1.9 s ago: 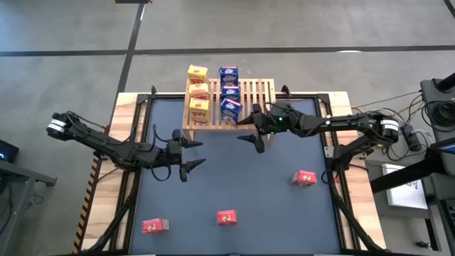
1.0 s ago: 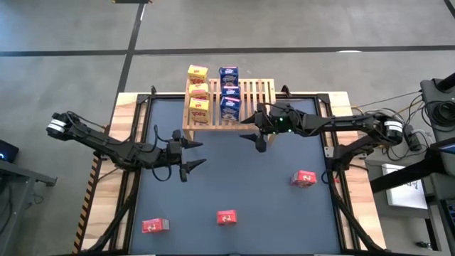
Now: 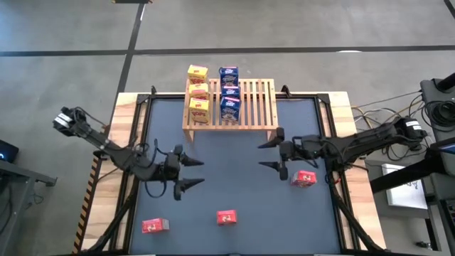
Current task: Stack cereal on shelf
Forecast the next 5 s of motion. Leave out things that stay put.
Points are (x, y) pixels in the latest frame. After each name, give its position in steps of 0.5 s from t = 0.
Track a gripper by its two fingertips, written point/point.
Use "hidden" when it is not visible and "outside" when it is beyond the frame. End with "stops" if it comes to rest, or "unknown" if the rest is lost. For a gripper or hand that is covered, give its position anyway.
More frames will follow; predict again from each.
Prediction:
robot's left gripper: (204, 164)/(204, 179) (209, 173)/(213, 188) (215, 180)/(219, 195) (200, 182)/(204, 196) (191, 187)/(196, 200) (175, 196)/(180, 207) (171, 202)/(175, 213) (144, 212)/(150, 222) (149, 209)/(154, 220) (148, 214)/(153, 230) (144, 216)/(148, 232)

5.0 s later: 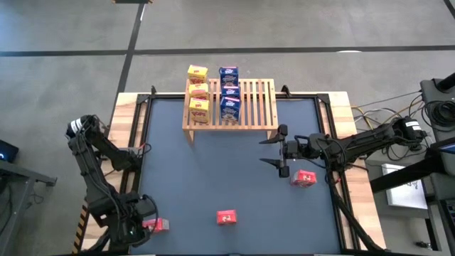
robot's left gripper: (144, 216)/(148, 232) (145, 219)/(148, 236) (146, 213)/(149, 229) (147, 216)/(150, 232) (149, 217)/(152, 235) (150, 214)/(154, 231) (153, 214)/(156, 229) (154, 215)/(157, 227) (157, 212)/(161, 224) stops

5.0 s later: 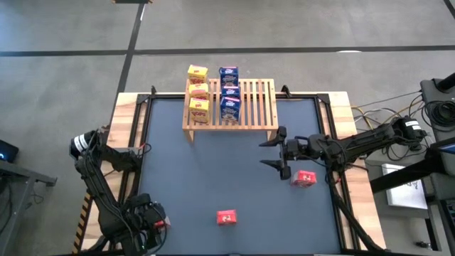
red cereal box: (156, 224) (156, 224) (161, 218) (166, 210) (181, 196) (192, 183) (196, 185) (200, 183) (200, 183) (201, 183) (198, 179)
robot's left gripper: (159, 212)/(163, 224) (159, 213)/(163, 225) (160, 215)/(162, 222) (160, 212)/(162, 221) (178, 190)/(181, 199) (188, 178)/(191, 188) (193, 179)/(196, 189) (197, 177)/(200, 187) (200, 179)/(202, 189) (199, 178)/(202, 190) (185, 166)/(190, 185)
robot's right gripper: (260, 160)/(259, 146) (260, 160)/(259, 146) (260, 160)/(259, 146) (260, 160)/(259, 146) (242, 172)/(239, 157) (217, 184)/(214, 169) (205, 187)/(203, 172) (206, 190)/(203, 171) (206, 190)/(203, 174) (206, 188)/(204, 178) (205, 181)/(203, 171)

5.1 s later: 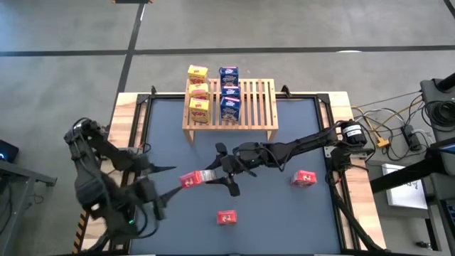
red cereal box: (198, 178) (220, 163) (250, 142) (248, 131) (252, 116) (257, 98) (261, 81) stops
robot's left gripper: (178, 167)/(184, 185) (170, 168)/(177, 183) (174, 170)/(179, 183) (177, 176)/(181, 187) (178, 177)/(182, 187) (184, 181)/(188, 191) (205, 196)/(206, 211) (197, 184)/(194, 198) stops
robot's right gripper: (206, 182)/(204, 172) (228, 168)/(225, 157) (253, 148)/(252, 137) (253, 139)/(253, 128) (259, 128)/(259, 117) (275, 94)/(278, 86) (268, 86)/(270, 79) (263, 84)/(263, 78) (262, 85)/(262, 79) (261, 87)/(261, 81) (262, 89)/(262, 80)

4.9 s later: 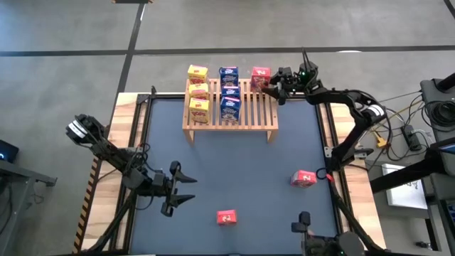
robot's left gripper: (197, 182)/(195, 196) (200, 184)/(197, 197) (200, 183)/(198, 196) (200, 179)/(199, 192) (202, 177)/(202, 189) (206, 175)/(207, 188) (213, 179)/(215, 192) (214, 178)/(216, 194) (214, 185)/(214, 202) (218, 198)/(220, 217) (221, 207)/(223, 226)
robot's right gripper: (261, 89)/(262, 80) (265, 89)/(266, 78) (271, 89)/(273, 79) (278, 96)/(282, 86) (284, 113)/(284, 101) (279, 122)/(279, 111) stops

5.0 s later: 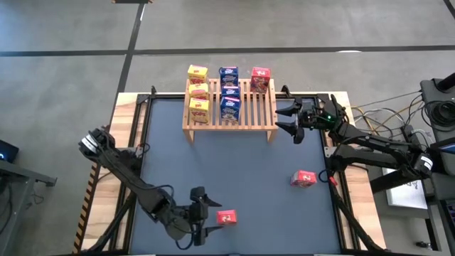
red cereal box: (227, 218) (227, 218) (227, 218) (227, 218) (227, 218) (227, 218) (227, 217) (226, 214) (224, 203) (223, 192) (225, 178)
robot's left gripper: (221, 207)/(223, 226) (222, 210)/(223, 230) (224, 210)/(225, 230) (223, 207)/(225, 225) (225, 210)/(226, 227) (225, 209)/(226, 226) (225, 211)/(227, 222) (226, 212)/(227, 222) (223, 203)/(224, 212) (222, 187)/(224, 196) (223, 174)/(225, 184)
robot's right gripper: (276, 121)/(276, 111) (276, 121)/(276, 111) (276, 122)/(276, 111) (275, 122)/(275, 112) (275, 122)/(275, 112) (275, 122)/(275, 112) (275, 122)/(275, 112) (275, 122)/(275, 111) (276, 121)/(276, 111) (278, 129)/(276, 117) (272, 134)/(269, 122)

